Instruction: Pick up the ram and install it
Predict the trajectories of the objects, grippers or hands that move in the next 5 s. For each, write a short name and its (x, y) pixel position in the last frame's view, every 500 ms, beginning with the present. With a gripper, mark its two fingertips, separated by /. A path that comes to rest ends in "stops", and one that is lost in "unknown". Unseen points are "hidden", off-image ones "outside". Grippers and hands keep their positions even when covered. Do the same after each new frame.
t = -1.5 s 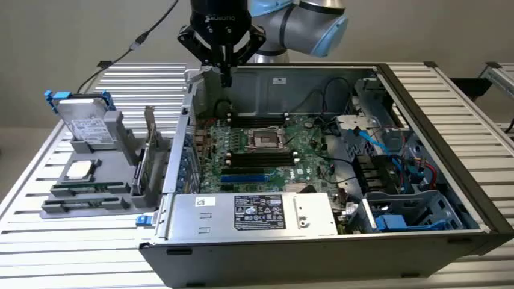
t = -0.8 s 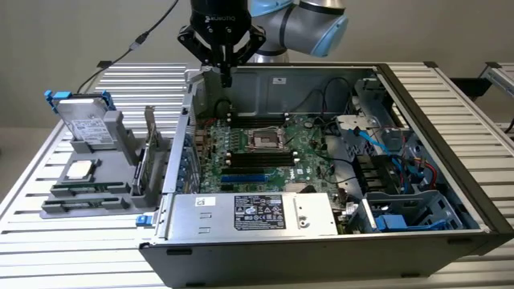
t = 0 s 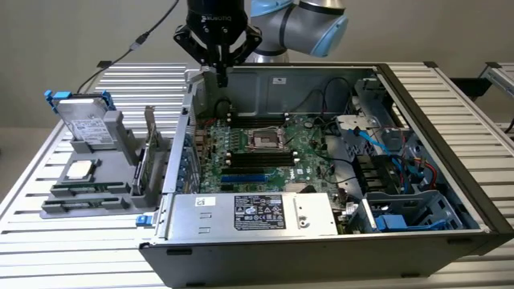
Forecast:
gripper: (221, 83)/(220, 83) (206, 83)/(206, 83) (192, 84)/(192, 84) (179, 85)/(179, 85) (165, 86)/(165, 86) (152, 88)/(152, 87) (139, 89)/(139, 89) (125, 90)/(125, 90) (112, 91)/(112, 91) (99, 92)/(99, 92) (85, 94)/(84, 94)

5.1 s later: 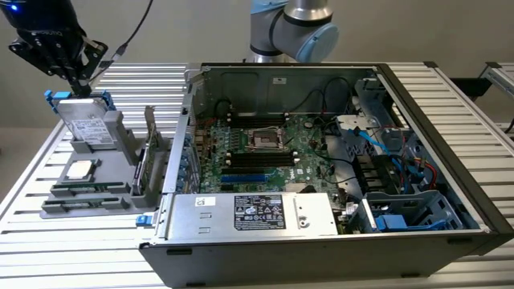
gripper: (81, 94)/(81, 94) (69, 99)/(68, 99) (61, 107)/(61, 107) (59, 110)/(59, 110) (59, 110)/(59, 110) (59, 110)/(59, 110) (59, 110)/(59, 110) (59, 112)/(59, 112) (59, 114)/(59, 114) (60, 116)/(60, 116) (61, 118)/(61, 118)

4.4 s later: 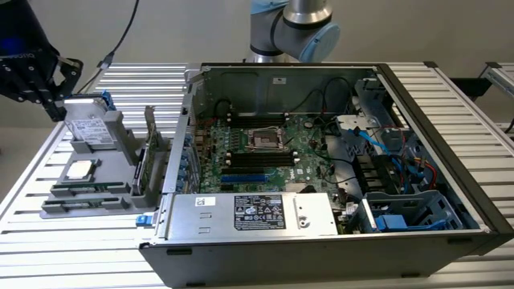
gripper: (60, 116)/(60, 116) (61, 117)/(61, 117) (62, 119)/(62, 119) (62, 121)/(62, 121) (63, 123)/(63, 123) (63, 125)/(63, 125) (63, 127)/(63, 127) (65, 130)/(65, 130) (67, 132)/(66, 132) (67, 134)/(67, 134) (69, 137)/(69, 137)

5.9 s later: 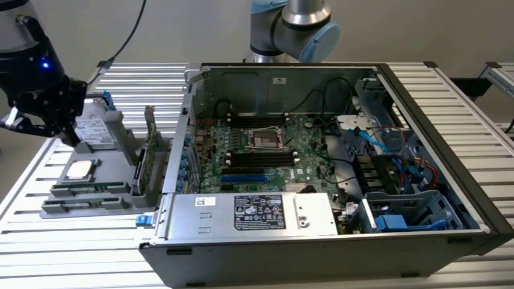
gripper: (72, 142)/(72, 142) (73, 144)/(72, 144) (73, 145)/(73, 145) (74, 147)/(74, 147) (74, 147)/(73, 147) (74, 147)/(73, 148) (76, 143)/(70, 152) (74, 143)/(65, 157) (71, 151)/(62, 165) (69, 162)/(60, 177) (70, 167)/(61, 182)

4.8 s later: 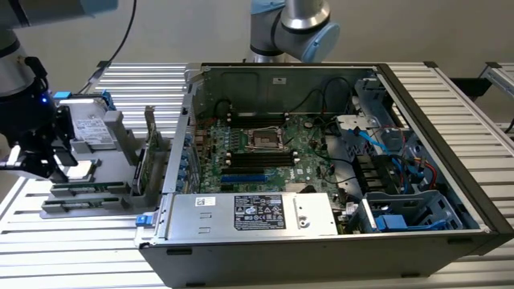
gripper: (70, 166)/(61, 181) (71, 170)/(63, 185) (73, 173)/(65, 189) (76, 177)/(68, 192) (79, 181)/(72, 196) (83, 184)/(77, 199) (87, 187)/(81, 202) (89, 190)/(84, 205) (91, 193)/(86, 207) (93, 195)/(89, 210) (94, 197)/(90, 211)

